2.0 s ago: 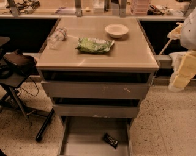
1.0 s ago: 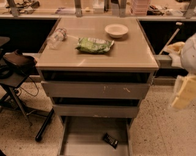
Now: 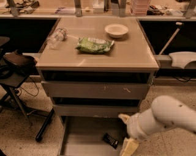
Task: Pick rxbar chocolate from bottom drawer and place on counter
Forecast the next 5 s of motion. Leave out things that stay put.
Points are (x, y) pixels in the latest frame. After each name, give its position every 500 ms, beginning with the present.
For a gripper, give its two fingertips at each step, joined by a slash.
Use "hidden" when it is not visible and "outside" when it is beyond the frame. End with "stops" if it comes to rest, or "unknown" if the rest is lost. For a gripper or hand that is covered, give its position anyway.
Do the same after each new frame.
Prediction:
gripper: (122, 155)/(119, 115) (118, 155)/(113, 127) (115, 155)/(108, 138) (115, 153)/(117, 132) (115, 150)/(126, 125) (113, 150)/(125, 126) (111, 150)/(124, 127) (105, 150)/(121, 133) (104, 147)/(121, 132) (104, 144)/(121, 130) (106, 139)/(121, 129)

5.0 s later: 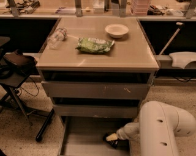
black rxbar chocolate bar: (111, 141) (111, 141) (111, 141) (111, 141) (111, 141) (111, 141) (111, 141) (111, 141) (110, 141) (110, 142) (109, 144)
gripper: (106, 139)/(121, 129) (107, 139)/(121, 128) (107, 139)/(121, 128) (107, 140)/(122, 129) (107, 141)/(121, 129) (104, 149)/(118, 134) (103, 151)/(117, 135) (103, 149)/(116, 136) (106, 145)/(114, 138) (107, 143)/(112, 140) (106, 143)/(111, 140)

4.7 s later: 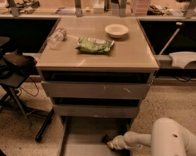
black rxbar chocolate bar: (110, 143) (108, 145) (111, 139) (116, 128) (120, 117) (118, 118) (123, 100) (130, 72) (133, 39) (134, 38) (154, 31)
gripper: (107, 143)/(111, 140) (106, 143)/(110, 140) (109, 136)/(113, 134) (115, 126)/(118, 124) (120, 116)/(123, 115) (118, 117)/(121, 115) (123, 98)/(127, 96) (129, 70)/(135, 68) (133, 39)/(139, 36) (134, 38)/(140, 35) (153, 30)/(159, 27)

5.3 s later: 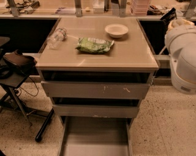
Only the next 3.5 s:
black rxbar chocolate bar: (173, 24) (140, 33) (123, 38) (120, 39) (124, 41) stops
gripper: (171, 23)/(177, 20) (138, 31)/(144, 28) (123, 36)/(128, 32) (120, 37)/(125, 33) (123, 38)/(128, 35) stops

